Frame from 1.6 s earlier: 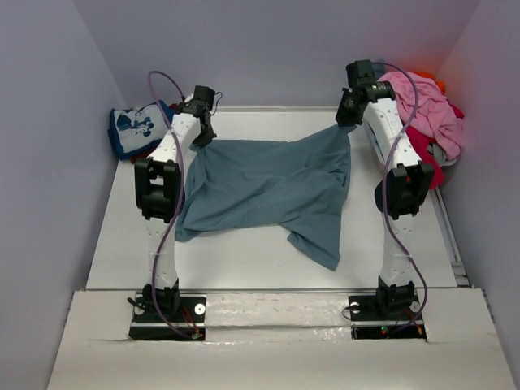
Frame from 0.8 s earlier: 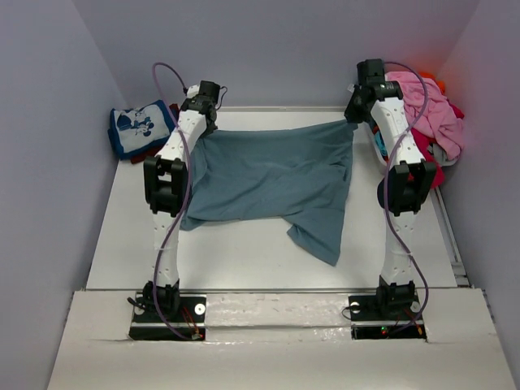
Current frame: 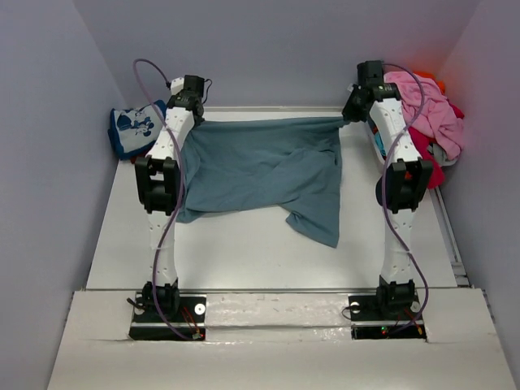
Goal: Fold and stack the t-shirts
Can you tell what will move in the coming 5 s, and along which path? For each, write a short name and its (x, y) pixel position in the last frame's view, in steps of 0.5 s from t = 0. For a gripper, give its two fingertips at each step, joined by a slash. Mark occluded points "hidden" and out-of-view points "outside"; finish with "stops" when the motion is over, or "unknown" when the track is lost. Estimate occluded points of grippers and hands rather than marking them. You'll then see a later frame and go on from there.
teal t-shirt: (266, 170) (266, 174) (266, 176) (266, 176) (266, 176) (266, 176) (266, 176) (265, 176) (268, 178) (275, 181) (278, 186)
robot's left gripper: (187, 128)/(187, 128) (170, 132)/(191, 123) (204, 154)/(228, 151) (196, 178)/(221, 176) (197, 179)/(222, 175) (198, 185)/(223, 182) (199, 182)/(224, 178) (199, 182)/(224, 178) (198, 185)/(223, 182) (197, 189)/(222, 188) (190, 210)/(215, 210)
robot's right gripper: (348, 117)/(348, 117) (346, 122)/(365, 131) (338, 156)/(357, 162) (335, 187)/(355, 191) (327, 201)/(347, 203) (320, 216)/(339, 218) (309, 223)/(327, 224) (318, 230)/(318, 230) (325, 224)/(325, 224) (347, 219)/(347, 219) (355, 223)/(355, 223)

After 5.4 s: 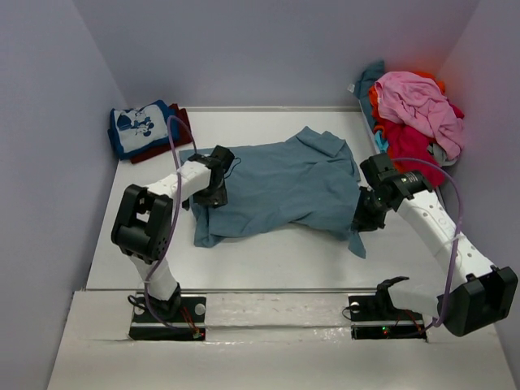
robot's left gripper: (188, 208)/(213, 206) (188, 190)/(214, 186) (217, 157)/(241, 154) (216, 175)/(239, 174) (208, 175)/(232, 173) (208, 171)/(232, 169) (207, 174)/(231, 172) (207, 174)/(231, 172) (207, 178)/(228, 177) (208, 176)/(224, 175) (209, 172)/(225, 171)
robot's right gripper: (352, 228)/(357, 229) (337, 207)/(356, 213) (310, 146)/(326, 151) (315, 144)/(329, 149) (330, 144)/(342, 151) (334, 146)/(342, 151) (335, 147)/(341, 151) (336, 151)/(339, 152) (338, 151)/(338, 151) (348, 122)/(348, 122) (339, 141)/(339, 141)

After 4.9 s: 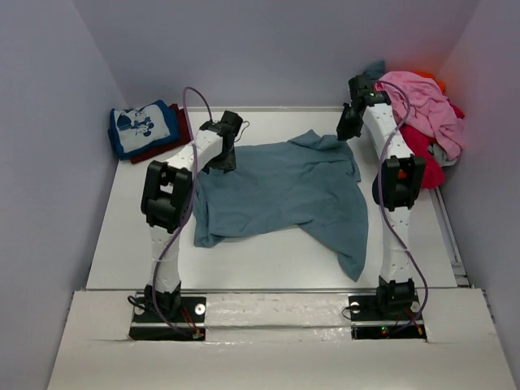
teal t-shirt: (284, 193) (284, 193) (284, 193) (284, 193) (284, 197) (284, 202) stops
robot's left gripper: (209, 172)/(225, 172) (208, 183)/(225, 183) (208, 189)/(226, 189) (207, 184)/(226, 182) (206, 218)/(225, 217) (208, 230)/(227, 228) (209, 238)/(228, 236) (209, 217)/(230, 214) (208, 190)/(228, 187) (197, 181)/(216, 177) (198, 177)/(218, 173)
robot's right gripper: (340, 138)/(340, 138) (331, 152)/(350, 158) (332, 166)/(352, 171) (333, 193)/(338, 194) (335, 219)/(338, 219) (335, 240)/(337, 241) (342, 259)/(344, 260) (334, 225)/(337, 225) (312, 162)/(323, 165) (331, 131)/(346, 140) (327, 148)/(341, 157)

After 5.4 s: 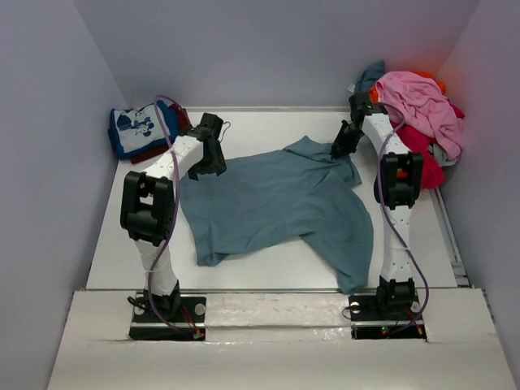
teal t-shirt: (284, 206) (284, 206) (284, 206) (284, 207) (284, 207) (284, 207) (284, 200) (284, 191) (281, 181) (274, 177) (282, 181)
robot's left gripper: (198, 179)/(217, 174) (198, 182)/(217, 177) (190, 184)/(209, 178) (191, 164)/(209, 157) (181, 177)/(200, 168) (185, 176)/(198, 170) (193, 173)/(193, 173) (197, 149)/(197, 149) (197, 134)/(197, 134) (189, 124)/(189, 124) (184, 132)/(184, 132)
robot's right gripper: (332, 154)/(334, 156) (332, 155)/(332, 155) (335, 148)/(335, 148) (336, 149)/(336, 149) (336, 149)/(336, 149) (336, 150)/(336, 150) (337, 150)/(337, 150) (346, 122)/(346, 122) (359, 100)/(359, 100) (358, 110)/(358, 110) (380, 102)/(380, 102)

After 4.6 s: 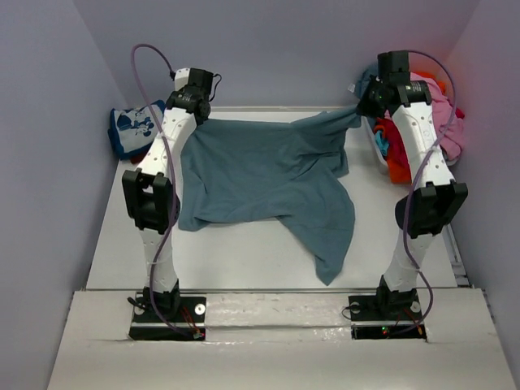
teal t-shirt: (272, 176) (286, 182) (300, 186) (289, 186) (278, 188) (269, 198) (270, 173) (202, 197) (149, 217) (138, 216) (164, 201)
robot's left gripper: (187, 123)/(187, 123) (183, 137)/(183, 137) (159, 154)/(159, 154) (102, 119)/(102, 119) (79, 127)/(79, 127) (65, 135)/(65, 135) (92, 106)/(92, 106) (85, 115)/(85, 115) (45, 153)/(45, 153) (118, 118)/(118, 118) (197, 88)/(197, 88)
robot's right gripper: (361, 110)/(361, 110) (391, 104)/(391, 104) (428, 128)/(428, 128) (469, 95)/(469, 95) outside outside outside outside outside (456, 87)/(456, 87) (417, 95)/(417, 95)

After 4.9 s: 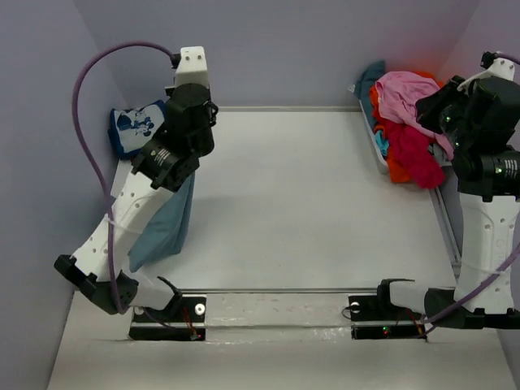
teal t-shirt: (160, 203) (196, 185) (215, 188) (240, 197) (251, 202) (244, 203) (241, 203) stops
robot's left gripper: (189, 92)/(189, 92) (207, 74)/(207, 74) (270, 103)/(270, 103) (328, 134)/(328, 134) (331, 135)/(331, 135) (242, 118)/(245, 118) (221, 140)/(248, 141) (206, 143)/(232, 138) (199, 161)/(224, 153) stops
robot's right gripper: (418, 98)/(418, 98) (404, 92)/(404, 92) (381, 106)/(381, 106) (375, 108)/(375, 108) (373, 112)/(373, 112) (367, 116)/(367, 116) (330, 136)/(338, 138) (289, 170)/(296, 170) (269, 174)/(276, 174) (268, 181)/(274, 181) (260, 196)/(264, 195)

